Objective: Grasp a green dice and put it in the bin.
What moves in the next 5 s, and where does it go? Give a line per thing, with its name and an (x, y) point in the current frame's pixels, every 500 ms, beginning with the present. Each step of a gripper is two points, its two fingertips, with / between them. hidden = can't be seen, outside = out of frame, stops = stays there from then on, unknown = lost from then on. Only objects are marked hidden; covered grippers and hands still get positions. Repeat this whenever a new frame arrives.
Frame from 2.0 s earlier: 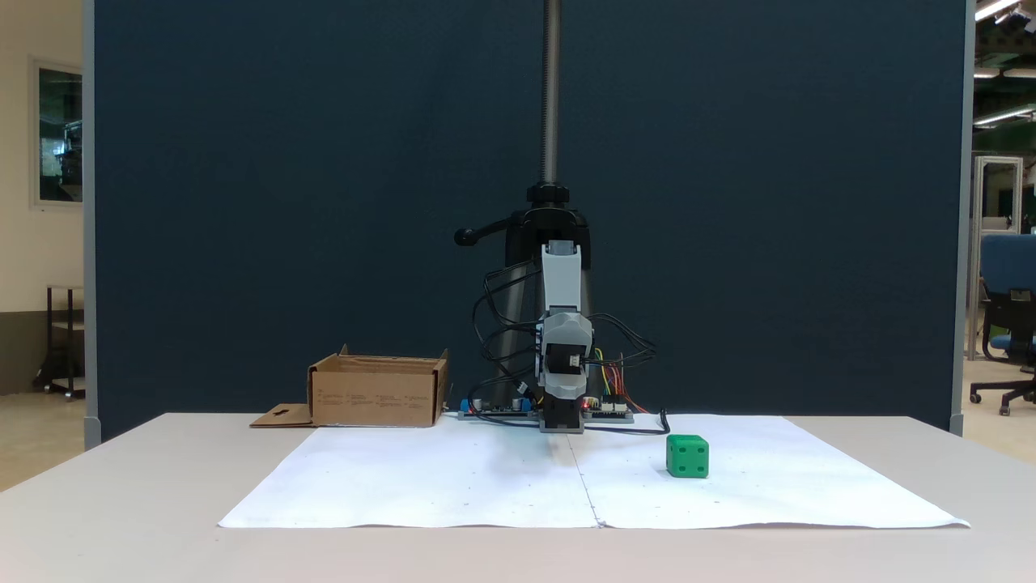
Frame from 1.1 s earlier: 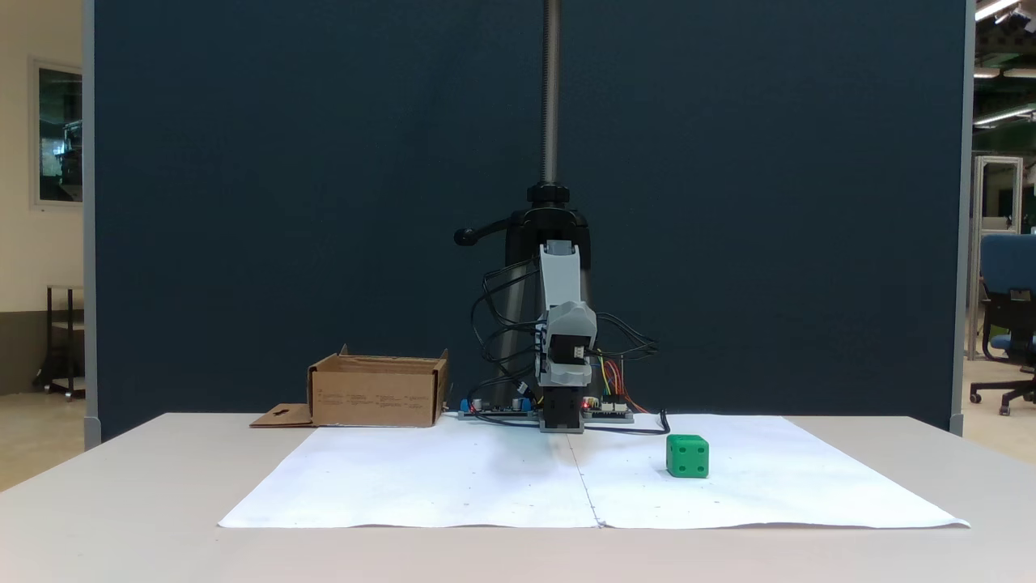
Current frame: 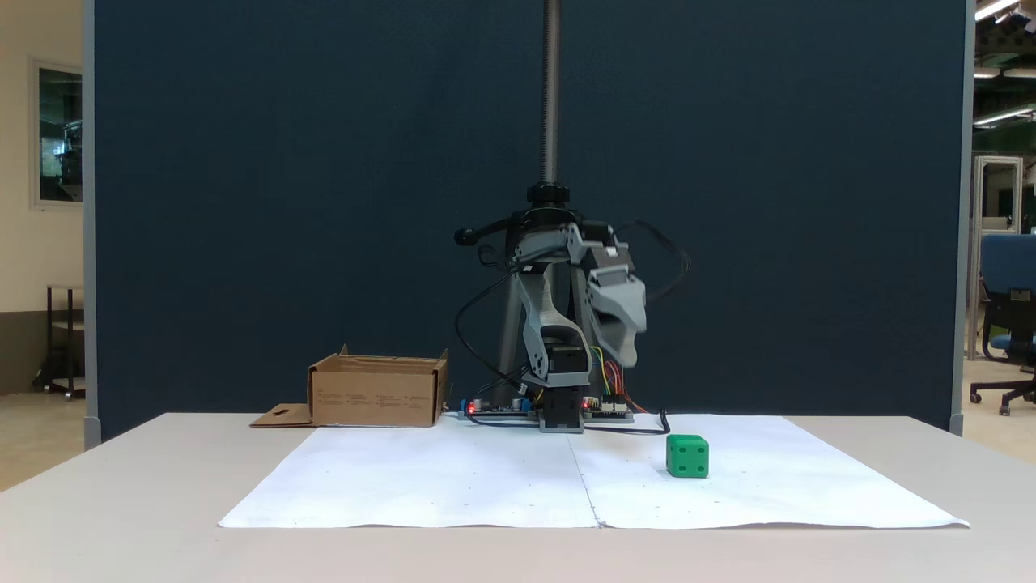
green dice: (688, 457) (688, 457) (688, 457) (688, 457) (688, 457) (688, 457) (688, 457) (688, 457) (688, 457) (684, 452) (670, 429)
gripper: (656, 312)/(650, 342) (644, 367)/(638, 373) (678, 364)/(673, 369) (698, 395)/(691, 394) (704, 443)/(697, 434) (725, 458)/(715, 449) (725, 475)/(715, 464) (719, 483)/(711, 471) (716, 489)/(709, 477) (714, 487)/(709, 480) (703, 477)/(702, 470)

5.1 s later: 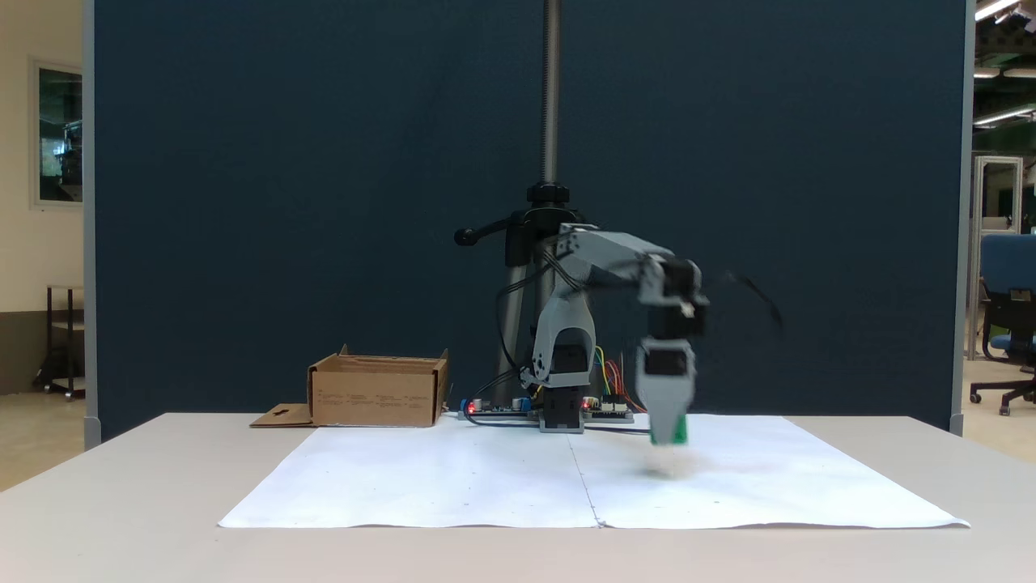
green dice: (667, 424) (541, 372) (432, 317) (388, 303) (377, 326) (374, 342) hidden hidden hidden hidden hidden
gripper: (689, 453)/(690, 450) (528, 382)/(546, 388) (388, 295)/(408, 312) (336, 290)/(356, 305) (336, 322)/(357, 331) (338, 343)/(358, 350) (320, 348)/(360, 359) (297, 331)/(337, 346) (321, 202)/(349, 248) (538, 203)/(545, 255) (570, 383)/(571, 413)

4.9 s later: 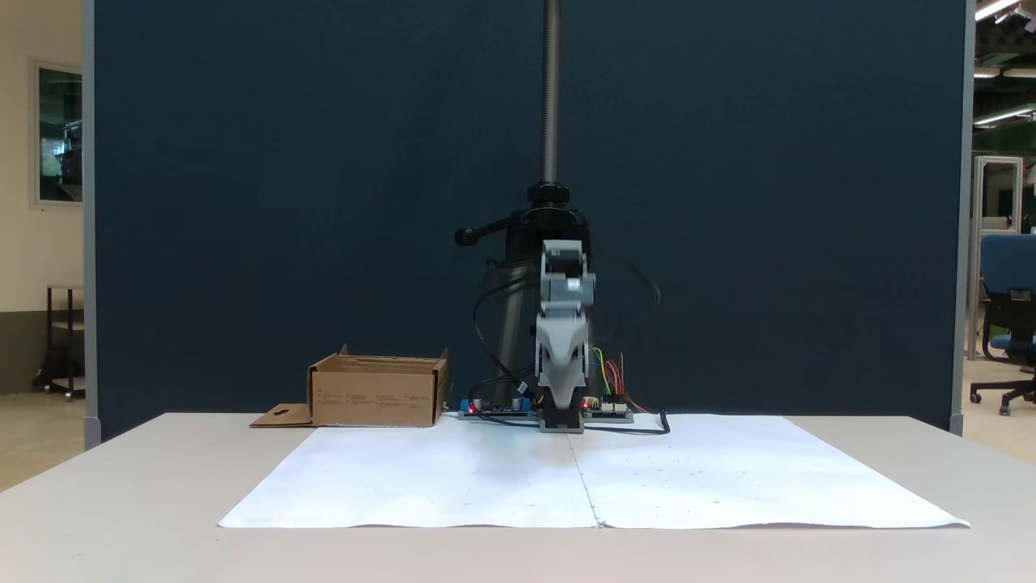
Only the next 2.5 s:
gripper: (567, 349)/(569, 384) (572, 409)/(570, 444) (573, 355)/(571, 405) (573, 302)/(572, 358) (574, 286)/(572, 341) (573, 282)/(572, 337)

